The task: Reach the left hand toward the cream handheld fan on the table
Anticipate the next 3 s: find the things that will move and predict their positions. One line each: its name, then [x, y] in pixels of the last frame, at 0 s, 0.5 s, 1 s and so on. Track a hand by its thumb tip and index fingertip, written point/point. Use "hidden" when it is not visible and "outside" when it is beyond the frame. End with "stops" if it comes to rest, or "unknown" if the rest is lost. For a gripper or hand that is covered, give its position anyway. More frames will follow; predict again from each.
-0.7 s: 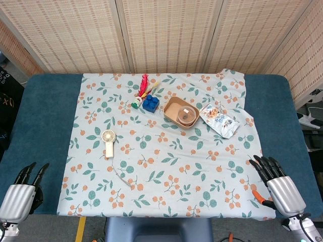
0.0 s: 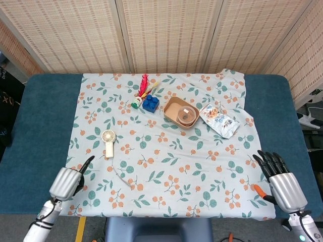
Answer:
left robot hand: [82, 177]/[94, 156] [95, 165]/[107, 148] [99, 162]/[110, 145] [98, 160]/[109, 144] stops

